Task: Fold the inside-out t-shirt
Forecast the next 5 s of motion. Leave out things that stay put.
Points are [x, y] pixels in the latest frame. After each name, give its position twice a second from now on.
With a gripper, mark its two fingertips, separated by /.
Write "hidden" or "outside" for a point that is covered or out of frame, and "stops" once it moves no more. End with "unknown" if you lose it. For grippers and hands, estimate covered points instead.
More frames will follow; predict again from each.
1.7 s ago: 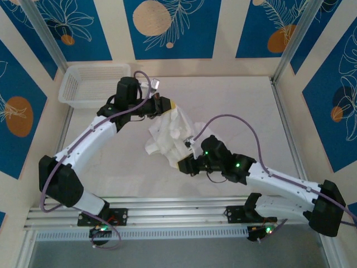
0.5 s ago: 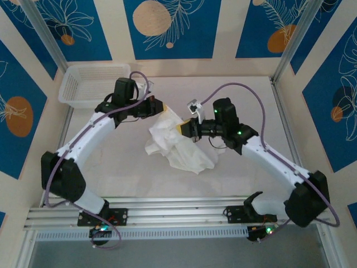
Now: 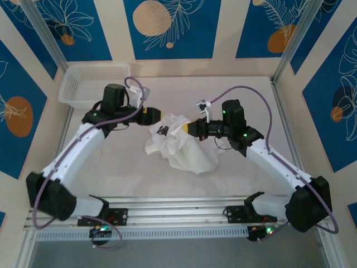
robot's left gripper: [154, 113]/[163, 115] [163, 132]/[170, 146] [172, 126]/[172, 126] [176, 116]/[176, 116] [179, 118]/[179, 118] [175, 117]/[175, 117] [174, 116]/[176, 119] [173, 125]/[176, 124] [184, 136]/[186, 135] [182, 87]/[182, 87] [235, 91]/[238, 91]
robot's right gripper: [184, 127]/[184, 126] [183, 127]/[183, 127] [183, 128]/[183, 128] [187, 137]/[192, 134] [174, 134]/[179, 132] [179, 132]/[179, 132] [174, 135]/[175, 135] [185, 127]/[185, 127] [186, 125]/[186, 125] [206, 127]/[207, 127] [242, 112]/[249, 119]

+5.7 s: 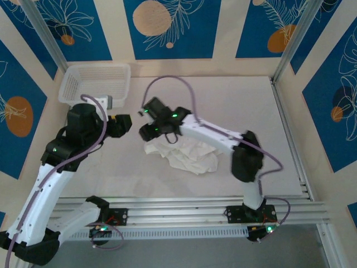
white t-shirt: [185, 145] [184, 145] [169, 142] [158, 145] [158, 148] stops
robot's left gripper: [116, 117]/[129, 117] [100, 132]/[114, 131] [105, 122]/[118, 120] [132, 134]/[144, 133] [137, 149]/[147, 145] [138, 153]/[148, 148] [147, 145]/[154, 141] [150, 136]/[150, 136] [149, 137]/[149, 137] [146, 139]/[147, 139] [142, 141]/[142, 141]
robot's right gripper: [145, 134]/[154, 127] [148, 148]/[148, 148] [169, 96]/[170, 95] [192, 171]/[198, 168] [158, 139]/[168, 135] [160, 137]/[160, 137] [155, 134]/[156, 134] [174, 138]/[181, 138] [170, 144]/[174, 142] [169, 145]/[172, 143] [172, 145]/[172, 145]

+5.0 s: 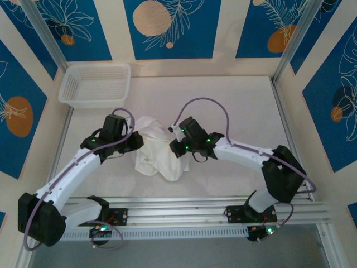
robot's left gripper: [142, 142]/[142, 141] [126, 143]/[126, 143] [123, 136]/[135, 135] [146, 135]/[157, 144] [160, 129]/[160, 129] [164, 124]/[164, 124] [164, 123]/[164, 123] [155, 123]/[156, 122] [141, 122]/[147, 123] [155, 134]/[162, 134] [163, 114]/[163, 114]
robot's right gripper: [172, 145]/[172, 145] [179, 145]/[179, 145] [175, 142]/[175, 142] [172, 139]/[172, 139] [184, 134]/[185, 134] [183, 139]/[188, 136] [167, 137]/[170, 135] [172, 139]/[172, 139] [173, 139]/[174, 139] [172, 139]/[172, 139] [182, 147]/[185, 145]

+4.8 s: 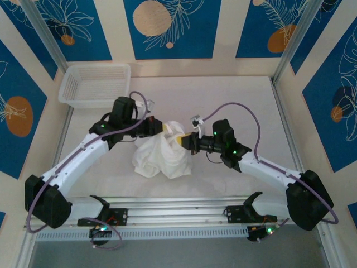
robot's left gripper: [164, 128]/[164, 128] [165, 115]/[165, 115] [164, 118]/[164, 118] [162, 121]/[165, 121] [152, 125]/[155, 129] [165, 124]/[168, 128] [170, 125]/[171, 126] [173, 121]/[173, 121] stops
robot's right gripper: [178, 138]/[178, 138] [183, 143]/[189, 136] [170, 125]/[172, 122] [175, 134]/[175, 133] [179, 127]/[179, 127] [178, 128]/[179, 128] [177, 130]/[177, 129] [189, 126]/[191, 125] [178, 127]/[182, 126] [170, 130]/[177, 130] [174, 128]/[181, 128]

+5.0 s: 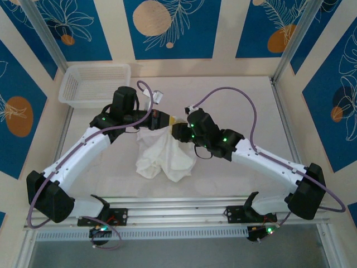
robot's left gripper: [174, 121]/[174, 121] [174, 120]/[174, 120] [175, 121]/[175, 121] [175, 120]/[175, 120] [175, 121]/[175, 121] [168, 123]/[168, 123] [170, 122]/[170, 122] [166, 118]/[166, 118] stops
robot's right gripper: [174, 128]/[181, 128] [203, 136]/[207, 137] [178, 130]/[182, 130] [174, 125]/[180, 124] [183, 124]/[184, 123] [194, 127]/[195, 127] [177, 134]/[184, 134] [191, 136]/[200, 137] [179, 145]/[184, 148] [179, 136]/[183, 145] [175, 138]/[177, 143]

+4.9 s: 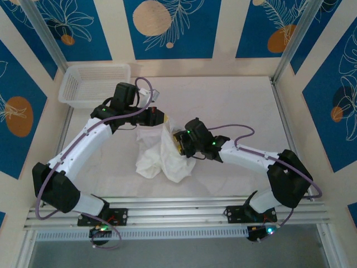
white t-shirt: [166, 148] [166, 148] [167, 150] [166, 151] [165, 152] [165, 152] [165, 152] [165, 151] [171, 149] [179, 148] [190, 131]
robot's left gripper: [166, 119]/[166, 119] [164, 118]/[164, 118] [157, 120]/[157, 120] [155, 118]/[155, 118] [135, 119]/[142, 117] [125, 122]/[133, 122] [126, 128]/[134, 129] [126, 129]/[134, 130] [130, 134]/[139, 132] [138, 141]/[151, 137] [143, 128]/[143, 128]
robot's right gripper: [175, 138]/[178, 145] [180, 137]/[180, 138] [198, 123]/[198, 123] [205, 117]/[209, 119] [177, 136]/[184, 134] [161, 119]/[170, 117] [158, 131]/[167, 129] [163, 125]/[164, 125] [205, 99]/[205, 99] [216, 109]/[216, 109] [240, 96]/[241, 96]

